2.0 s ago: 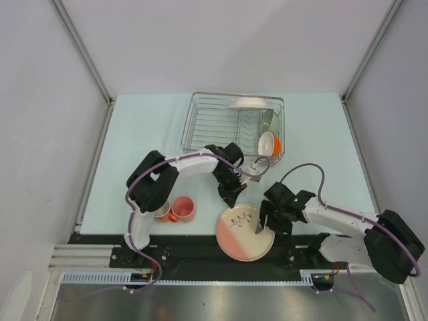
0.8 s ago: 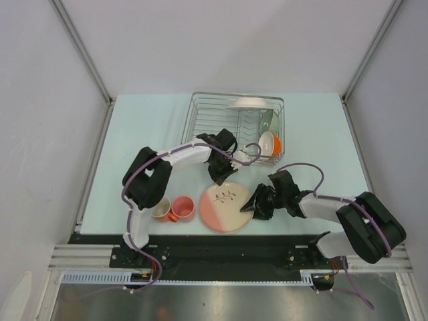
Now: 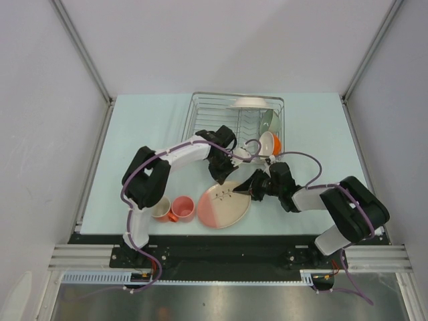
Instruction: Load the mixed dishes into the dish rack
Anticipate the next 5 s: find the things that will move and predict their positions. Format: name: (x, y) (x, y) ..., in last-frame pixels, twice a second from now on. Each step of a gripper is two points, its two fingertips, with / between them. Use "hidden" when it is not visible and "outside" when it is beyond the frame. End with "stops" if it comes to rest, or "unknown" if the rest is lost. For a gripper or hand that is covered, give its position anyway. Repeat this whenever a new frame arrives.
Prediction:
pink and cream plate: (224, 205) (229, 193) (228, 168) (226, 138) (237, 129) (240, 129) (242, 130) stops
robot's left gripper: (224, 185)/(224, 185) (225, 167)/(227, 171) (199, 128)/(207, 137) (186, 129)/(195, 131) (188, 130)/(196, 132) (188, 132)/(196, 134) (186, 135)/(194, 136) (186, 135)/(194, 137) (187, 136)/(194, 137) (186, 137)/(194, 138) (188, 141)/(195, 142)
robot's right gripper: (233, 189)/(235, 191) (237, 175)/(239, 176) (232, 156)/(235, 155) (223, 126)/(225, 122) (231, 123)/(231, 119) (231, 127)/(231, 124) (230, 129)/(230, 125) (229, 129)/(229, 125) (231, 126)/(231, 123) (236, 143)/(242, 121) (242, 145)/(253, 123)

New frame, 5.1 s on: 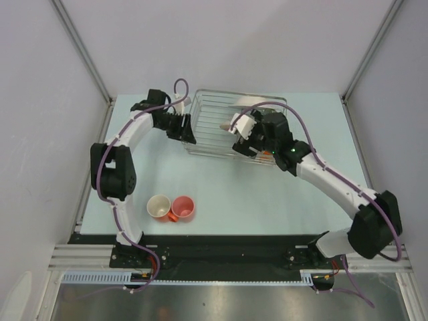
pink and cream plate: (245, 128) (243, 131) (242, 135) (244, 137) (245, 137) (245, 138) (245, 138) (245, 138) (245, 138) (247, 137) (249, 137)
orange mug: (160, 208) (160, 208) (160, 208) (160, 208) (160, 208) (160, 208) (156, 201) (146, 173) (155, 119) (164, 126) (171, 134)
wire dish rack: (237, 126) (235, 127) (233, 132) (234, 135) stops
robot's left gripper: (189, 141)/(196, 143) (193, 147)/(199, 150) (199, 163)/(205, 166) (190, 150)/(199, 155) (155, 162)/(164, 171) (151, 193)/(158, 200) (155, 201)/(157, 202) (136, 157)/(138, 159) (147, 104)/(150, 106) (158, 111)/(161, 113) (166, 119)/(168, 122)
robot's right gripper: (243, 144)/(254, 122) (248, 147)/(264, 127) (250, 149)/(267, 130) (245, 153)/(263, 135) (235, 155)/(254, 137) (234, 158)/(253, 141) (230, 160)/(250, 144) (206, 147)/(226, 133) (183, 134)/(190, 133) (181, 135)/(176, 145) (175, 140)/(172, 148)

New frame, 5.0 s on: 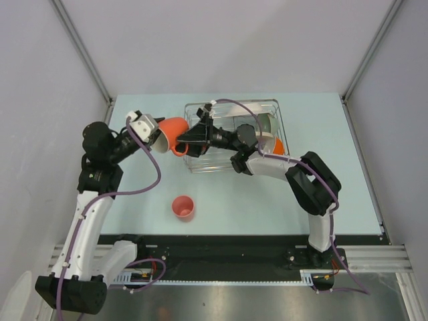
orange mug: (171, 134) (171, 134) (170, 134) (172, 130) (183, 109) (190, 121) (199, 126) stops
robot's left gripper: (166, 120)/(169, 122) (165, 120)/(167, 123) (163, 119)/(166, 122) (153, 115)/(172, 135) (140, 115)/(162, 133) (140, 154)/(159, 162) (142, 157)/(160, 164) (144, 162)/(162, 168) stops
robot's right gripper: (176, 139)/(172, 148) (173, 144)/(170, 150) (169, 150)/(168, 152) (172, 146)/(172, 148) (181, 130)/(183, 131) (191, 131)/(193, 131) (206, 131)/(209, 130) (204, 135)/(206, 134) (204, 136)/(207, 135) (204, 136)/(208, 134) (198, 138)/(213, 132)

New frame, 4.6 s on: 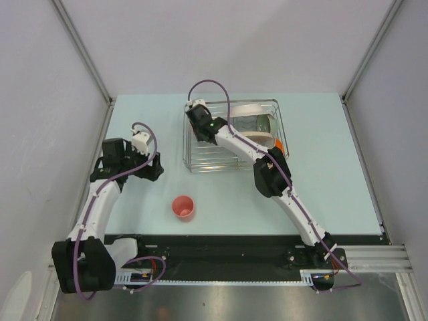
pink cup: (183, 208) (183, 208) (183, 208) (183, 208) (183, 208) (177, 199) (171, 162) (182, 160) (181, 158) (182, 160) (186, 166)
robot's left gripper: (145, 163)/(163, 170) (147, 160)/(163, 167) (156, 170)/(168, 182) (165, 188)/(173, 203) (177, 195)/(182, 204) (175, 187)/(176, 188) (167, 148)/(168, 149) (179, 146)/(180, 147) (173, 148)/(174, 149) (180, 150)/(180, 151) (185, 157)/(185, 158)
robot's right gripper: (202, 136)/(209, 133) (197, 142)/(215, 135) (177, 138)/(200, 128) (189, 146)/(213, 137) (207, 150)/(232, 142) (214, 144)/(239, 140) (203, 164)/(221, 162) (196, 167)/(205, 168) (216, 159)/(217, 164) (204, 163)/(203, 170) (202, 160)/(196, 169)

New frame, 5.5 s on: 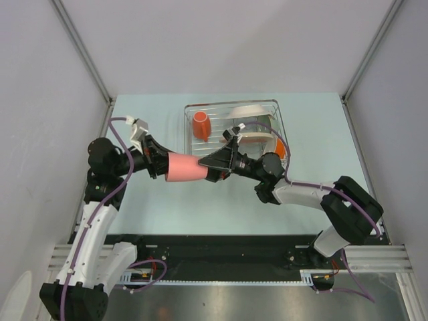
pink cup: (187, 167) (187, 169) (187, 169) (208, 154) (205, 146) (204, 145) (203, 146) (201, 150) (201, 152) stops
robot's left gripper: (186, 158)/(186, 159) (187, 159)/(187, 160) (186, 159)/(187, 160) (165, 141)/(178, 154) (152, 159)/(169, 162) (146, 164)/(164, 167) (144, 165)/(163, 170) stops
robot's right gripper: (198, 161)/(191, 170) (189, 161)/(184, 169) (187, 162)/(183, 169) (207, 149)/(213, 152) (193, 143)/(210, 137) (197, 146)/(212, 138) (196, 149)/(210, 141) (194, 151)/(208, 143) (191, 153)/(209, 142) (191, 147)/(209, 135) (190, 148)/(211, 137)

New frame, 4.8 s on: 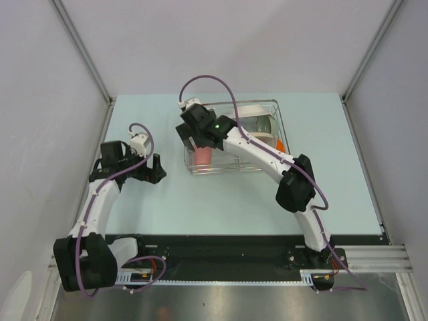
pink cup: (202, 154) (202, 154) (202, 154) (202, 154) (202, 152) (202, 148) (203, 150) (195, 156) (190, 148) (191, 137) (193, 140)
robot's left gripper: (147, 167)/(165, 173) (147, 166)/(165, 173) (148, 166)/(166, 172) (148, 167)/(166, 173) (148, 166)/(166, 173) (148, 168)/(166, 175) (151, 149)/(168, 157) (160, 139)/(176, 144) (161, 138)/(178, 144) (164, 139)/(180, 146) (169, 143)/(184, 150)
robot's right gripper: (193, 146)/(214, 134) (192, 162)/(211, 152) (192, 161)/(212, 152) (195, 160)/(211, 155) (200, 159)/(215, 154) (194, 147)/(210, 144) (199, 149)/(214, 149) (192, 155)/(204, 158) (188, 145)/(198, 151) (190, 130)/(198, 137) (188, 125)/(196, 133)

